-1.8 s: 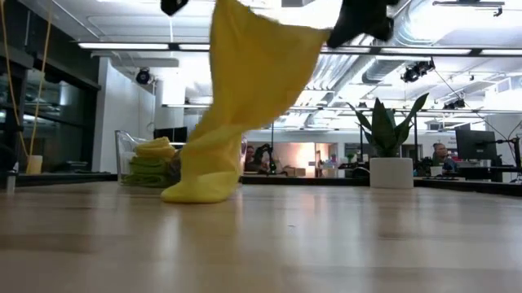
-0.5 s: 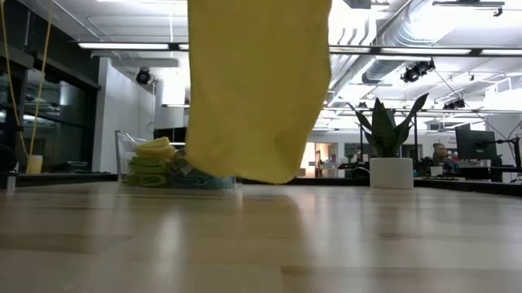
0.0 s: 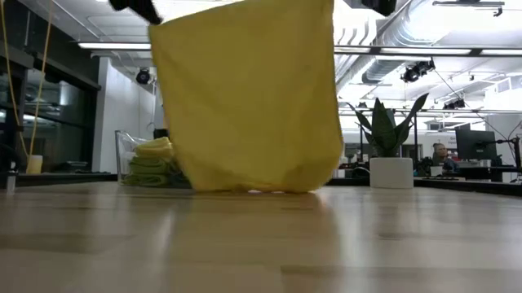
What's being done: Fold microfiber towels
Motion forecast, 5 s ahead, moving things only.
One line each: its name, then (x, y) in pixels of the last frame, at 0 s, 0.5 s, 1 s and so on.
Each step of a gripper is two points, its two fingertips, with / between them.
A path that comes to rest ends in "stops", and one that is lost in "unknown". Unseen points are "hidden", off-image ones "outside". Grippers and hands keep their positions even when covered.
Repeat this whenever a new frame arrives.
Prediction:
yellow microfiber towel: (249, 98) (253, 134) (249, 146) (255, 175) (260, 203) (265, 226) stops
robot's left gripper: (160, 22)/(160, 22) (22, 115)/(22, 115) outside outside (71, 114)/(53, 97) (168, 98)/(165, 78) (179, 133)/(182, 124) (167, 197)/(167, 197) (166, 199)/(166, 199) (164, 193)/(164, 193) (204, 111)/(204, 111)
robot's right gripper: outside (405, 52)/(405, 52) outside outside outside (380, 87)/(376, 113) (279, 125)/(282, 135) (275, 171)/(275, 171) (335, 182)/(335, 182) (373, 154)/(373, 154) (330, 117)/(330, 117)

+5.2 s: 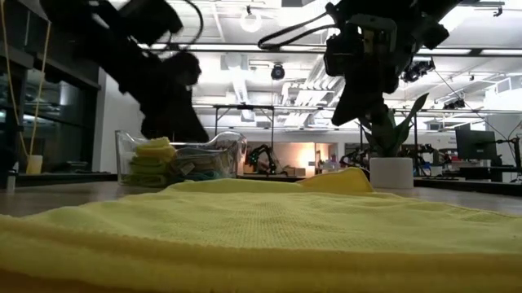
yellow microfiber towel: (265, 226) (265, 226) (265, 226) (265, 226) (265, 226) (265, 226) (265, 226) (265, 226) (265, 226) (263, 223) (263, 208)
robot's left gripper: (207, 136)/(207, 136) (198, 181)/(198, 181) (205, 163)/(205, 163) (198, 133)/(199, 132) (187, 179)/(194, 182) (187, 186)/(192, 188) (190, 189)/(190, 189) (190, 189)/(190, 189) (190, 189)/(190, 189) (194, 162)/(194, 162) (193, 140)/(193, 140)
robot's right gripper: (334, 122)/(334, 122) (332, 121)/(332, 121) (328, 124)/(328, 124) (326, 125)/(326, 125) (327, 126)/(327, 126) (330, 129)/(330, 129) (366, 149)/(368, 152) (365, 182)/(361, 175) (349, 175)/(349, 170) (352, 166)/(352, 166) (347, 136)/(347, 136)

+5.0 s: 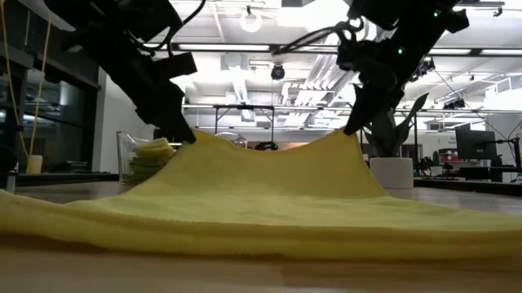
yellow microfiber towel: (263, 208) (261, 202) (260, 196) (259, 188) (259, 187) (259, 190) (259, 196) (258, 204) (259, 207) (260, 210) (261, 212)
robot's left gripper: (193, 140)/(193, 140) (169, 115)/(169, 115) (122, 118)/(122, 118) (74, 122)/(74, 122) (41, 127)/(41, 127) (14, 150)/(14, 150) (12, 143)/(12, 143) outside (13, 88)/outside (130, 124)/(128, 122) (54, 157)/(54, 156)
robot's right gripper: (347, 136)/(347, 136) (364, 114)/(364, 114) (391, 101)/(391, 101) (434, 111)/(434, 111) (497, 103)/(497, 103) outside outside outside outside/(504, 126) (469, 150)/(466, 151) outside/(520, 170)

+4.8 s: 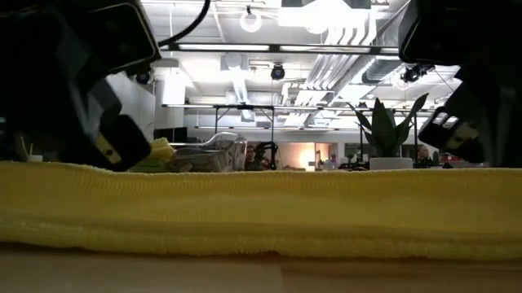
robot's left gripper: (87, 144)/(86, 143) (29, 143)/(28, 143) (178, 144)/(178, 144) (196, 175)/(196, 175) (153, 205)/(153, 205) (180, 9)/(180, 9) (111, 124)/(109, 123) (125, 172)/(109, 167) (138, 199)/(123, 195) (132, 198)/(127, 197) (129, 198)/(128, 198)
robot's right gripper: (505, 171)/(503, 173) outside outside outside outside (421, 119)/(421, 119) (396, 132)/(396, 133) (366, 130)/(367, 145) (363, 127)/(364, 146) (394, 189)/(389, 196) (390, 195)/(389, 197)

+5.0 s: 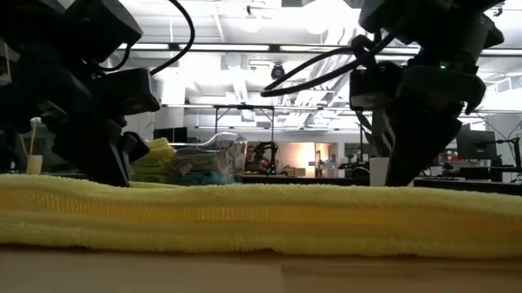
yellow microfiber towel: (261, 217) (261, 216) (259, 202) (257, 188) (254, 183) (252, 181) (250, 182) (247, 186) (243, 188) (239, 190) (238, 190)
robot's left gripper: (129, 198)/(128, 198) (128, 197)/(127, 197) (139, 196)/(139, 196) (164, 163)/(164, 163) (142, 132)/(142, 132) (108, 149)/(108, 149) (79, 170)/(78, 170) (73, 181)/(67, 180) (42, 165)/(3, 150) (116, 114)/(110, 90) (108, 126)/(106, 99)
robot's right gripper: (390, 195)/(389, 197) (391, 198)/(391, 198) (385, 198)/(385, 198) (365, 152)/(365, 152) (395, 140)/(395, 140) (416, 144)/(416, 144) (431, 156)/(431, 156) (444, 154)/(441, 161) (514, 140)/(498, 162) outside (425, 157)/(456, 187)

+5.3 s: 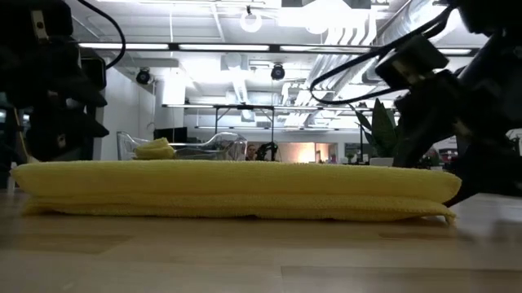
yellow microfiber towel: (238, 190) (238, 190) (307, 189) (418, 190) (450, 186) (448, 175) (446, 167) (430, 166) (399, 174) (387, 179) (377, 184)
robot's left gripper: (106, 132)/(103, 106) (103, 138)/(101, 114) (105, 139)/(103, 115) (112, 137)/(112, 114) (124, 129)/(123, 108) (178, 120)/(178, 120) (305, 180)/(305, 180) (320, 201)/(320, 201) (318, 201)/(318, 201) (314, 186)/(314, 186) (279, 145)/(279, 145)
robot's right gripper: (398, 176)/(430, 207) (367, 193)/(402, 221) (423, 230)/(424, 231) outside outside (491, 125)/(491, 125) (454, 106)/(454, 106) (425, 101)/(425, 101) (357, 127)/(357, 127) (348, 146)/(351, 149) (311, 92)/(332, 128)

